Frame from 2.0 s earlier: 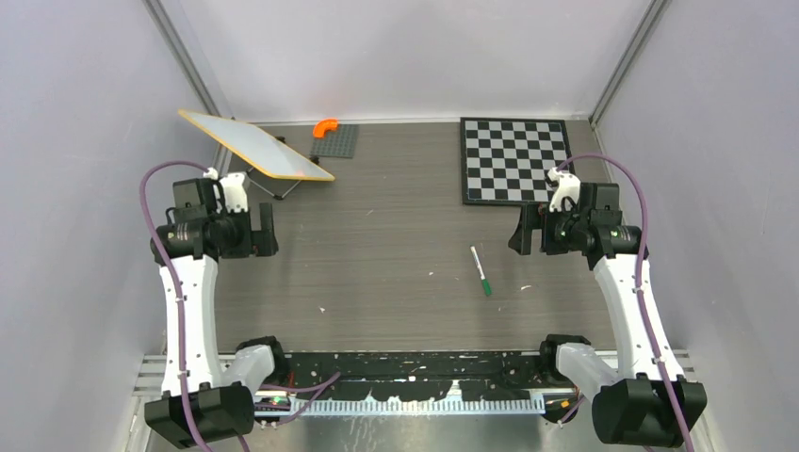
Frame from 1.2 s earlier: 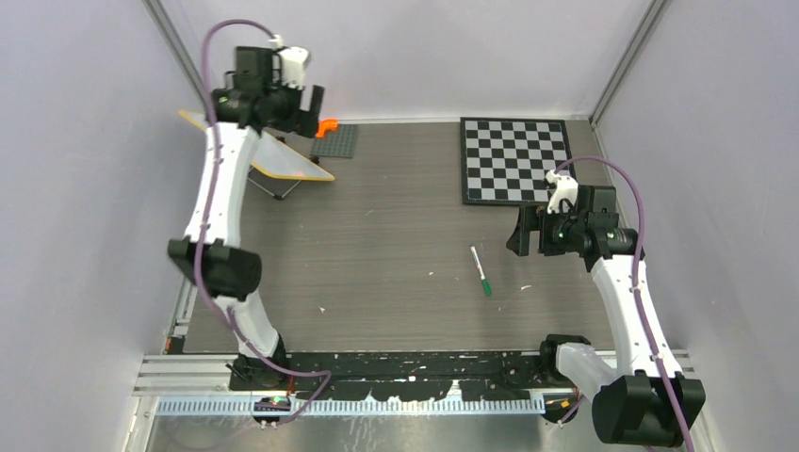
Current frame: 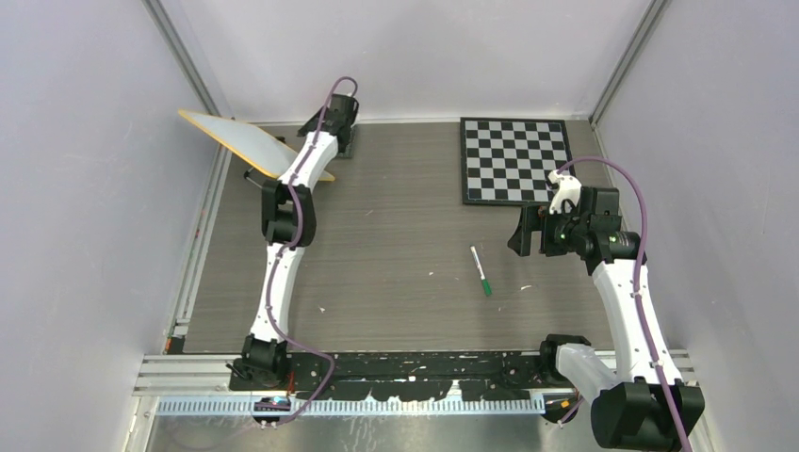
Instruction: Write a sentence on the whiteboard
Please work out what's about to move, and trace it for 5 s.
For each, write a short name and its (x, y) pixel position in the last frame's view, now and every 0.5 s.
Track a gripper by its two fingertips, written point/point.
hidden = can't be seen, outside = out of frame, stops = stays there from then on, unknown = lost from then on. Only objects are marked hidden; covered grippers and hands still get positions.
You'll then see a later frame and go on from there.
yellow-framed whiteboard: (257, 146) (258, 145) (260, 150) (264, 164) (266, 164) (266, 164) (263, 169) (272, 193) (313, 213) (343, 231) (346, 237)
robot's left gripper: (299, 135)/(310, 148) (297, 143)/(306, 155) (307, 156)/(313, 164) (313, 179)/(318, 186) (320, 171)/(329, 181) (318, 186)/(327, 196) (322, 195)/(326, 199) (327, 226)/(330, 230) (363, 260)/(364, 265) (389, 294)/(387, 299) (374, 303)/(371, 307)
robot's right gripper: (510, 243)/(543, 240) (511, 243)/(544, 240) (511, 243)/(544, 241) (511, 243)/(544, 241) (511, 243)/(544, 241) (511, 243)/(544, 240) (511, 243)/(544, 240) (511, 243)/(544, 240) (513, 243)/(546, 240) (525, 240)/(560, 241) (524, 240)/(559, 240)

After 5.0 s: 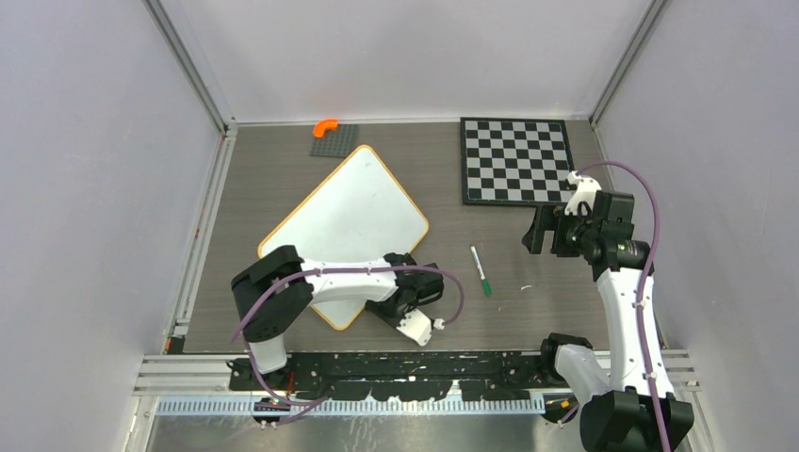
white marker pen: (478, 265) (478, 265) (478, 265) (478, 265) (478, 265) (478, 260) (470, 200) (464, 151) (464, 157) (454, 172) (439, 198)
green marker cap: (487, 287) (487, 287) (487, 287) (487, 287) (487, 287) (487, 281) (470, 225) (452, 180) (446, 181) (432, 189) (415, 209)
robot's left gripper: (375, 303)/(372, 307) (384, 292)/(363, 320) (406, 242)/(401, 283) (363, 157)/(394, 190) (282, 152)/(327, 163) (282, 170)/(326, 182) (333, 174)/(364, 196) (386, 170)/(410, 192) (440, 186)/(453, 201) (440, 193)/(442, 195) (411, 220)/(411, 224)
robot's right gripper: (524, 240)/(559, 240) (520, 241)/(554, 240) (514, 246)/(544, 246) (481, 260)/(504, 254) (465, 254)/(478, 249) (471, 254)/(474, 253) (471, 175)/(472, 175) (472, 133)/(473, 133) (475, 145)/(476, 146) (460, 151)/(472, 161) (454, 200)/(459, 199)

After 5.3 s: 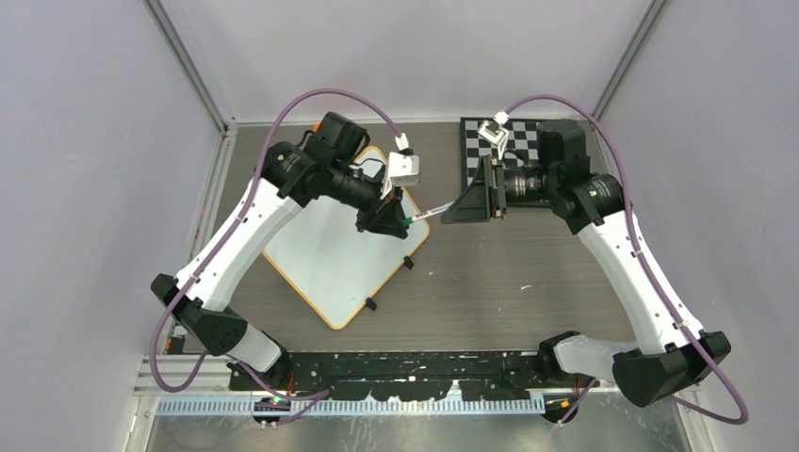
white marker pen: (433, 211) (434, 221) (435, 227) (437, 226) (437, 223) (435, 216) (433, 209) (436, 198) (448, 179) (462, 180) (469, 203)
green marker cap: (407, 221) (408, 229) (409, 234) (412, 234) (412, 231) (410, 223) (407, 216) (402, 213) (390, 221) hidden hidden
robot's left gripper: (408, 230)/(408, 234) (407, 245)/(407, 248) (409, 246)/(409, 248) (415, 245)/(415, 248) (415, 245)/(415, 248) (408, 227)/(410, 238) (406, 219)/(409, 228) (408, 219)/(409, 226) (401, 227)/(401, 230) (348, 189)/(350, 191) (247, 208)/(250, 208)
robot's right gripper: (442, 218)/(448, 216) (432, 229)/(437, 226) (432, 227)/(436, 226) (429, 230)/(433, 229) (431, 230)/(433, 229) (431, 224)/(432, 223) (426, 206)/(428, 206) (423, 210)/(425, 209) (434, 200)/(435, 200) (467, 179)/(468, 179) (473, 204)/(475, 203)

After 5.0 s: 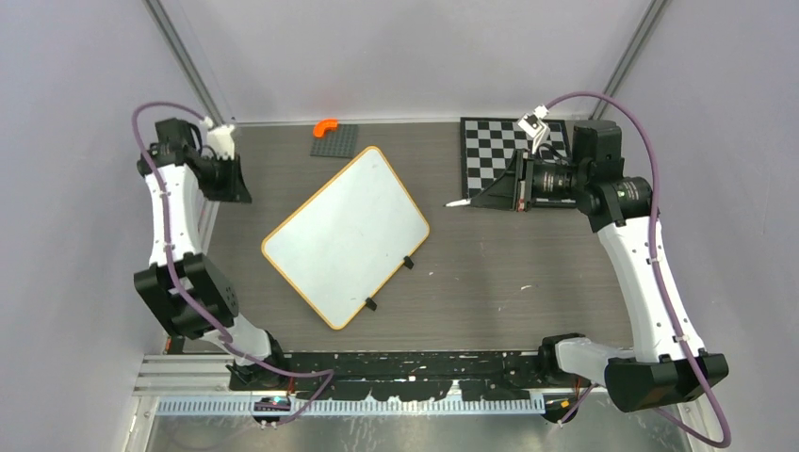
yellow-framed whiteboard: (348, 237) (348, 237) (348, 237) (348, 237) (348, 237) (348, 237) (348, 237) (354, 238) (369, 241) (375, 242) (380, 242)
white marker pen: (468, 201) (474, 216) (477, 219) (478, 221) (476, 222) (476, 223) (476, 225) (476, 225) (468, 224) (444, 221) (420, 219)
robot's left gripper: (247, 198)/(250, 198) (252, 248)/(255, 248) (258, 263)/(261, 264) (258, 266)/(264, 267) (254, 259)/(270, 259) (282, 235)/(293, 233) (314, 251)/(324, 246) (339, 258)/(347, 254) (363, 261)/(371, 259) (365, 234)/(377, 235) (299, 201)/(313, 202)
robot's right gripper: (473, 202)/(474, 201) (478, 215)/(480, 215) (480, 220)/(483, 219) (481, 222)/(483, 221) (479, 222)/(481, 221) (479, 222)/(481, 222) (478, 224)/(481, 223) (478, 223)/(480, 223) (478, 224)/(480, 223) (470, 227)/(473, 226) (425, 218)/(427, 215)

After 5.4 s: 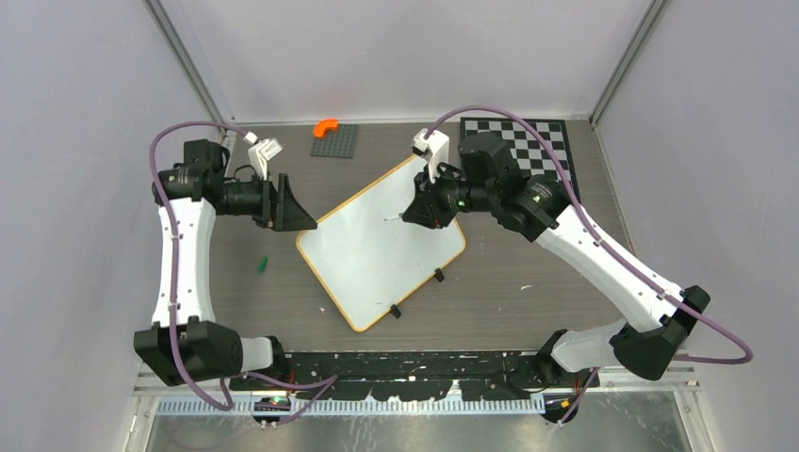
white marker pen: (403, 217) (384, 215) (376, 218) (375, 222) (373, 227) (375, 230) (373, 231) (375, 231) (375, 232) (377, 227) (396, 225)
robot's left gripper: (304, 219)/(317, 223) (313, 220)/(326, 228) (351, 214)/(359, 238) (366, 227)/(367, 233) (364, 233)/(365, 235) (363, 233)/(363, 235) (362, 236)/(362, 238) (363, 238)/(363, 240) (367, 237)/(367, 239) (352, 216)/(360, 249) (299, 208)/(321, 220)
robot's right gripper: (404, 217)/(407, 214) (386, 214)/(388, 212) (371, 221)/(374, 220) (367, 223)/(369, 223) (367, 229)/(369, 229) (366, 233)/(371, 232) (366, 234)/(372, 232) (367, 234)/(373, 234) (368, 235)/(372, 234) (378, 231)/(380, 230) (401, 225)/(403, 223)

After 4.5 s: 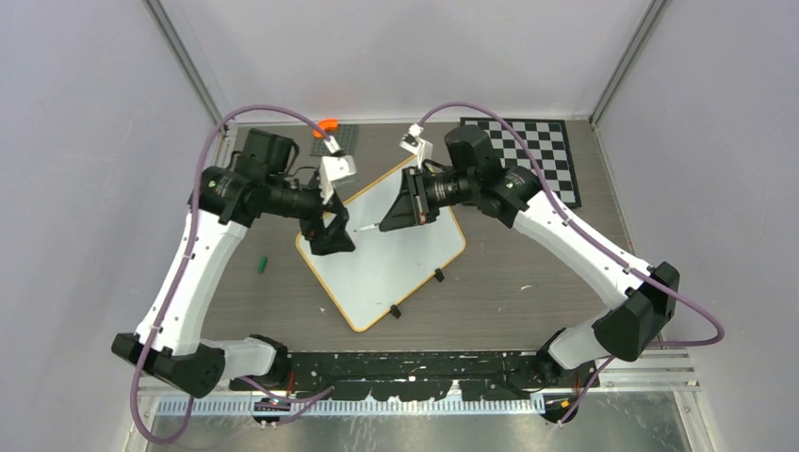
yellow-framed whiteboard: (385, 242) (385, 242) (385, 242) (396, 248) (409, 254) (412, 255) (415, 258) stops
white marker pen: (377, 226) (398, 225) (406, 235) (409, 238) (413, 240) (391, 241) (395, 240) (394, 243) (398, 242) (486, 188) (519, 169)
robot's left gripper: (347, 213)/(356, 247) (299, 209)/(320, 219) (326, 218)/(334, 221) (363, 231)/(364, 232) (367, 226)/(375, 234) (327, 227)/(340, 236) (341, 235)/(342, 236) (339, 241)/(346, 242) (335, 219)/(347, 224) (392, 188)/(400, 216) (474, 321)/(456, 340)
robot's right gripper: (382, 228)/(383, 227) (403, 227)/(405, 225) (411, 237)/(413, 235) (415, 243)/(417, 241) (419, 245)/(420, 242) (393, 244)/(395, 240) (398, 241)/(401, 237) (397, 246)/(400, 242) (395, 249)/(397, 245) (491, 185)/(495, 183) (521, 171)/(526, 171)

